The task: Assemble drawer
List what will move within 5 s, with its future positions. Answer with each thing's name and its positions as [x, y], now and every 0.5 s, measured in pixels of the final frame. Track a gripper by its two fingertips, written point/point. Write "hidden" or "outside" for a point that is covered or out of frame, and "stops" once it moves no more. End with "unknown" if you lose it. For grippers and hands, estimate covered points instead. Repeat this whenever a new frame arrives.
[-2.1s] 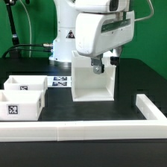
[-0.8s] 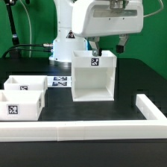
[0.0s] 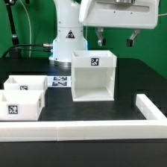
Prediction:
white drawer housing: [94, 76] [94, 76] [94, 76] [94, 76] [94, 76] [94, 77] [98, 83] [102, 91] [101, 92] [99, 92] [105, 89]
gripper: [105, 45]/[128, 46] [104, 45]/[127, 46] [100, 58]/[122, 55] [105, 60]/[118, 59] [111, 60]/[112, 59] [111, 60]/[112, 59] [117, 64]/[118, 63] [122, 72]/[124, 72] [123, 72]/[125, 71] [125, 75]/[128, 75] [125, 73]/[127, 73]

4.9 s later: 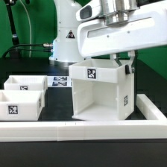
white drawer housing: [102, 89] [114, 89] [116, 90] [117, 90] [119, 92] [127, 96] [132, 97] stops
gripper: [125, 73]/[127, 73] [130, 71]/[132, 70] [127, 70]/[128, 70] [126, 72]/[127, 72] [128, 76]/[129, 76] [139, 81]/[140, 82] [138, 82]/[141, 83] [135, 80]/[146, 82] [117, 61]/[134, 57] [100, 53]/[122, 46] [62, 64]/[90, 58]

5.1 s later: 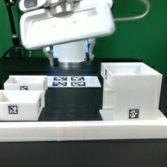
gripper: [55, 66]/[84, 62] [53, 67]/[83, 63] [30, 81]/[58, 79] [31, 81]/[59, 80] [28, 95]/[55, 94] [27, 102]/[53, 103] [27, 102]/[53, 103] [25, 105]/[52, 105] [36, 105]/[50, 105] [42, 105]/[43, 105] [42, 105]/[43, 105]

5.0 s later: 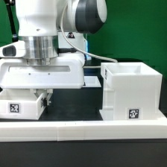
white drawer with knob: [20, 104] [24, 96] [27, 98] [29, 99] [33, 101] [43, 103] [56, 106] [66, 107] [70, 107] [71, 107] [69, 107]
gripper: [42, 105]/[43, 105] [45, 98]/[47, 98] [45, 97]/[47, 97] [46, 98]/[47, 97] [48, 99]/[49, 98] [51, 100]/[52, 100] [57, 102]/[57, 101] [57, 102]/[57, 101] [62, 100]/[62, 100] stops

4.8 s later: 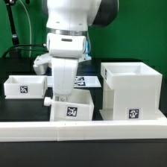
white drawer with knob: [71, 106] [65, 107] [62, 108] [64, 109] [67, 110] [70, 111] [76, 111] [78, 111] [86, 111] [91, 111] [93, 112]
gripper: [63, 101]/[63, 100] [52, 101]/[52, 100] [57, 102]/[57, 102] [44, 104]/[44, 103] [58, 104]/[58, 103] [61, 106]/[61, 105] [68, 106]/[68, 105] [70, 106]/[70, 106] [77, 106]/[77, 106] [79, 106]/[79, 106] [84, 107]/[84, 106]

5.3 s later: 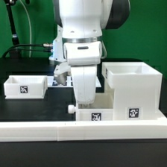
white drawer with knob: [95, 112] [95, 113] [94, 113] [94, 113] [94, 113] [94, 113] [100, 113] [115, 112] [123, 112] [126, 112] [126, 112]
gripper: [85, 107]/[85, 106] [85, 106]/[85, 106] [82, 102]/[82, 91] [60, 89]/[62, 79] [54, 101]/[55, 89] [50, 110]/[52, 97] [66, 114]/[68, 100] [86, 113]/[87, 98] [94, 112]/[95, 98] [75, 102]/[79, 89] [56, 88]/[64, 77]

